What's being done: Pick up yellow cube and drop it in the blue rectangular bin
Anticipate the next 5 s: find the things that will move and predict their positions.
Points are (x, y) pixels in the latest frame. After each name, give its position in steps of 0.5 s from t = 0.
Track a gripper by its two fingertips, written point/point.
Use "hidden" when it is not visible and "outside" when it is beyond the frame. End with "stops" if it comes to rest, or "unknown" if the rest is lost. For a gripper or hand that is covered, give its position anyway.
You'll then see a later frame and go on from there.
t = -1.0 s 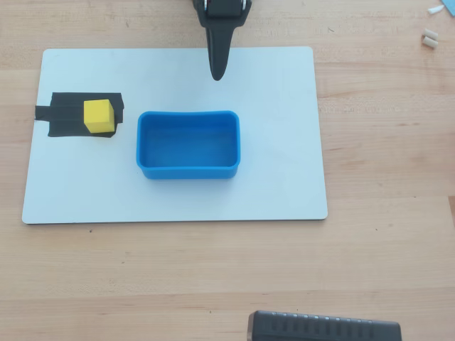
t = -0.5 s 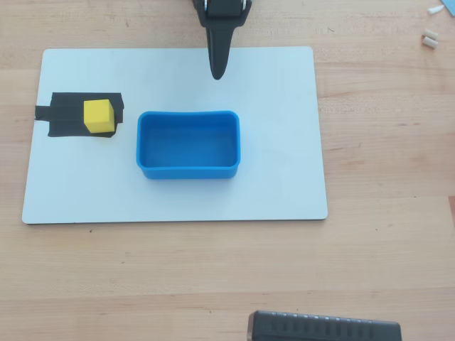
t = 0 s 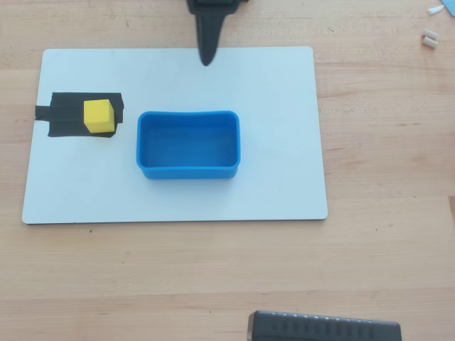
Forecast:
yellow cube: (99, 116) (99, 116) (99, 116) (99, 116) (99, 116) (99, 116) (104, 110) (128, 112) (163, 123) (188, 133) (199, 140)
gripper: (205, 64)/(205, 64) (141, 68)/(141, 68) (99, 79)/(99, 79) (73, 87)/(72, 112) (89, 96)/(90, 130) (101, 104)/(103, 138) (103, 105)/(103, 126) (128, 82)/(126, 104) (162, 96)/(161, 119) (197, 121)/(200, 145) (211, 84)/(213, 94)

